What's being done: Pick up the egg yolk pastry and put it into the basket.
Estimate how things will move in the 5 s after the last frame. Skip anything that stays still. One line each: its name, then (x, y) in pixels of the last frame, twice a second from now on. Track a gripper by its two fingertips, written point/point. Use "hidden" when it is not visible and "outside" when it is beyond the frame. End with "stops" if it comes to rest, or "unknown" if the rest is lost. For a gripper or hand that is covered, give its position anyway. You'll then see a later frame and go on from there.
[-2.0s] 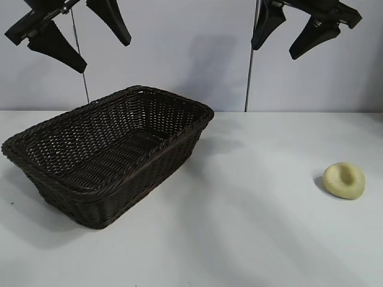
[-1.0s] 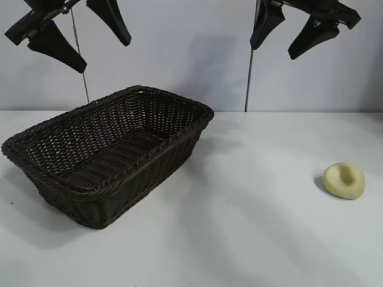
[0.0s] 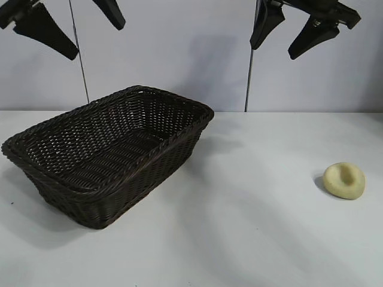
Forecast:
dark wicker basket: (108, 153) (108, 153) (108, 153) (108, 153) (108, 153) (108, 153) (108, 153) (108, 153) (110, 153) (128, 150) (128, 150)
robot's left gripper: (92, 59)/(124, 40) (53, 58)/(93, 43) outside/(49, 144) outside/(49, 133) (5, 141)/(54, 125) outside/(37, 145) (33, 189)/(73, 163) (34, 205)/(73, 180) (37, 201)/(73, 178) (53, 190)/(59, 186) (48, 173)/(54, 169)

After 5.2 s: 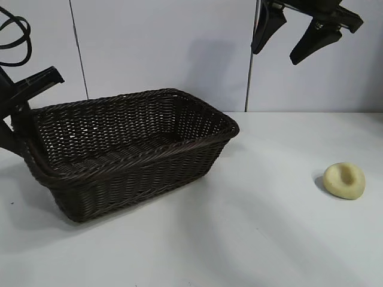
dark wicker basket: (129, 150) (148, 149) (168, 160) (176, 170) stops
robot's left gripper: (41, 171)/(47, 167) (57, 146)/(64, 143) (96, 158)/(101, 156) (99, 164)/(106, 162) (82, 157)/(111, 147) (63, 86)/(94, 75) (80, 69)/(110, 52) (91, 66)/(120, 46) (90, 75)/(119, 56) stops
robot's right gripper: (258, 60)/(284, 68) (258, 60)/(284, 68) (258, 60)/(284, 68) (258, 60)/(284, 68) (258, 60)/(284, 68) (258, 60)/(284, 68) (258, 60)/(284, 68) (258, 61)/(284, 68) (259, 65)/(286, 72) (317, 77)/(345, 82) (336, 105)/(367, 110)

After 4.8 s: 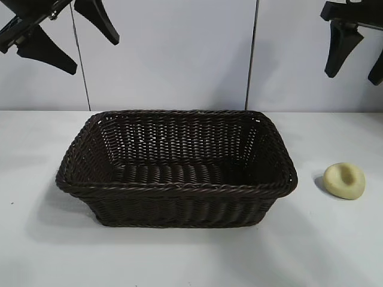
yellow egg yolk pastry: (344, 181) (344, 181) (344, 181) (346, 180) (338, 150) (333, 102) (294, 85) (232, 99) (201, 138) (198, 169) (196, 178)
robot's right gripper: (336, 84)/(366, 89) (338, 142)/(369, 147) (340, 179)/(371, 182) (344, 195)/(354, 197) (337, 166)/(341, 167) (337, 103)/(341, 104) (294, 91)/(297, 93) (222, 100)/(226, 102) (195, 147)/(199, 148) (193, 149)/(201, 150) (182, 146)/(211, 151)

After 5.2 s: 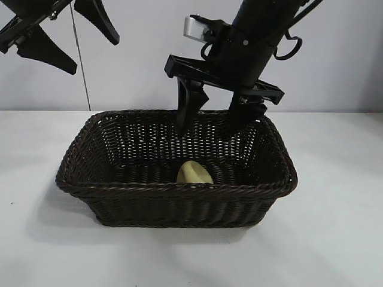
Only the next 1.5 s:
robot's right gripper: (182, 141)/(211, 146) (207, 105)/(236, 111) (292, 74)/(322, 83) (293, 74)/(322, 83)

